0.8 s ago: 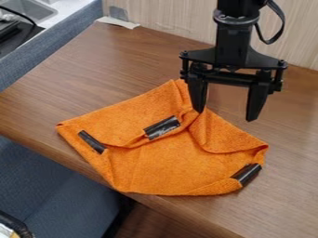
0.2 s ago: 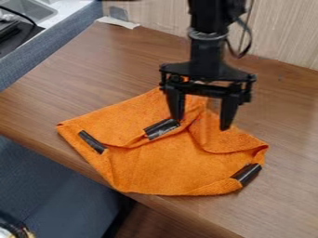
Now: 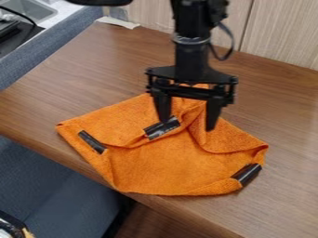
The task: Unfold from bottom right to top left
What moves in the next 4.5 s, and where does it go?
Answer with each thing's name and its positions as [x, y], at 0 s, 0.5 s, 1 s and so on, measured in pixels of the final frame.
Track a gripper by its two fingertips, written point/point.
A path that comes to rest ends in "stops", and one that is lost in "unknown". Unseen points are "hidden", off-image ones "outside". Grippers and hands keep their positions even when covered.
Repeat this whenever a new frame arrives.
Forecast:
orange cloth with black tape: [166, 141] [166, 141] [166, 141] [170, 142] [170, 144] [167, 137] [160, 133] [146, 134] [133, 136] [131, 134]
black robot gripper: [164, 122]/[209, 131] [146, 127]/[188, 134] [142, 132]/[180, 138] [149, 131]/[168, 135] [152, 124]/[161, 125] [124, 94]/[134, 94] [100, 79]/[111, 78] [80, 89]/[94, 87] [60, 98]/[77, 95] [46, 96]/[82, 91]

